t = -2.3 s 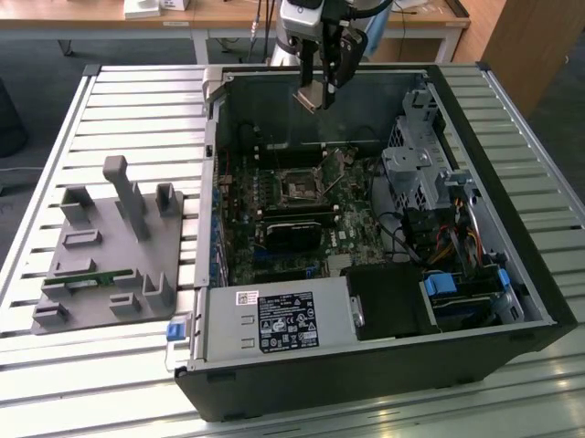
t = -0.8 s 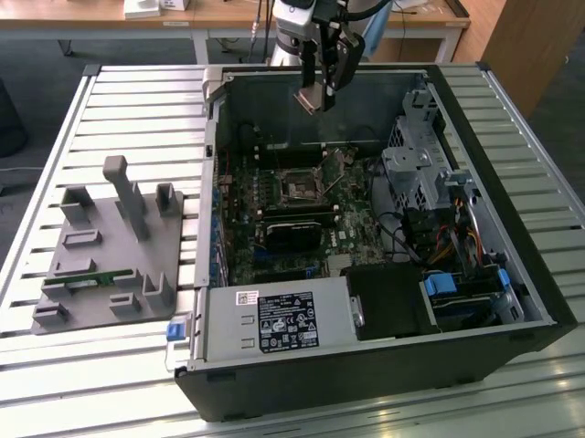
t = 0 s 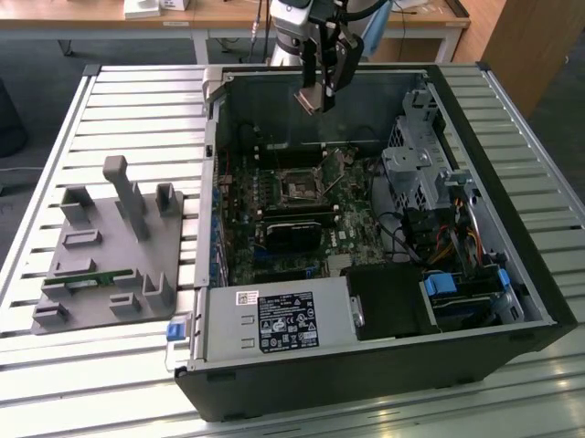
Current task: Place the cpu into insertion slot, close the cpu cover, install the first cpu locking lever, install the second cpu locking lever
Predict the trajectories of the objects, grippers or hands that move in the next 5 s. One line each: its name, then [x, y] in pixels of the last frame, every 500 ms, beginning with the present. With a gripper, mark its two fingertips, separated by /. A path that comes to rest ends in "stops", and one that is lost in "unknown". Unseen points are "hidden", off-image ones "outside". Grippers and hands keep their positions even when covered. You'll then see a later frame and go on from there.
square silver CPU: [312, 99] [312, 99] [312, 100] [312, 101] [313, 103] [313, 107] [313, 111] [313, 115] [313, 119] stops
black two-finger gripper: [305, 89]/[325, 110] [305, 89]/[325, 110] [307, 90]/[325, 112] [308, 91]/[325, 115] [309, 92]/[324, 117] [310, 95]/[324, 121] [311, 99]/[324, 124] [312, 103]/[323, 128] [313, 107]/[322, 132] [312, 109]/[321, 134] [311, 111]/[320, 136]

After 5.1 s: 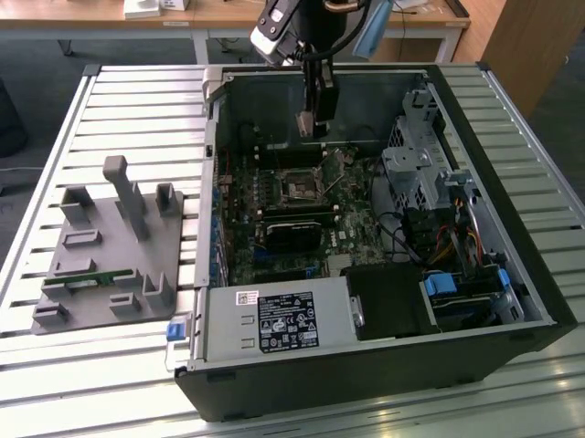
square silver CPU: [311, 123] [309, 129] [308, 131] [308, 134] [307, 137] [307, 140] [307, 143] [306, 146] [306, 148] [305, 151] [305, 154]
black two-finger gripper: [311, 111]/[320, 137] [310, 117]/[318, 142] [309, 119]/[317, 145] [309, 122]/[317, 148] [308, 125]/[316, 151] [308, 128]/[316, 154] [308, 131]/[315, 156] [307, 134]/[315, 159] [307, 137]/[314, 162] [306, 139]/[314, 165] [306, 142]/[314, 168]

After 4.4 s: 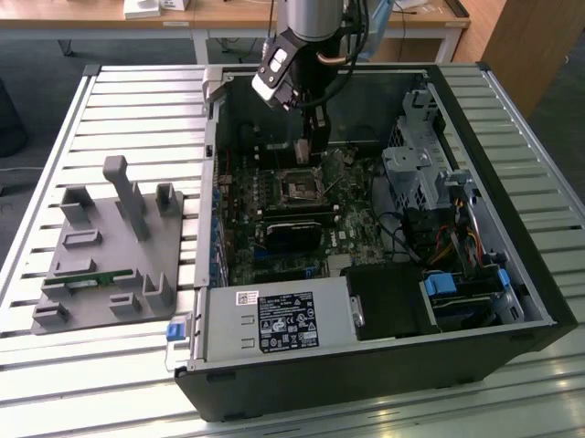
square silver CPU: [305, 151] [305, 153] [305, 156] [305, 159] [305, 162] [304, 165] [303, 167] [303, 169] [302, 171] stops
black two-finger gripper: [306, 139]/[314, 164] [306, 142]/[314, 167] [306, 144]/[314, 170] [306, 148]/[314, 172] [305, 150]/[313, 175] [304, 153]/[313, 178] [304, 155]/[311, 180] [303, 157]/[310, 182] [302, 159]/[309, 183] stops

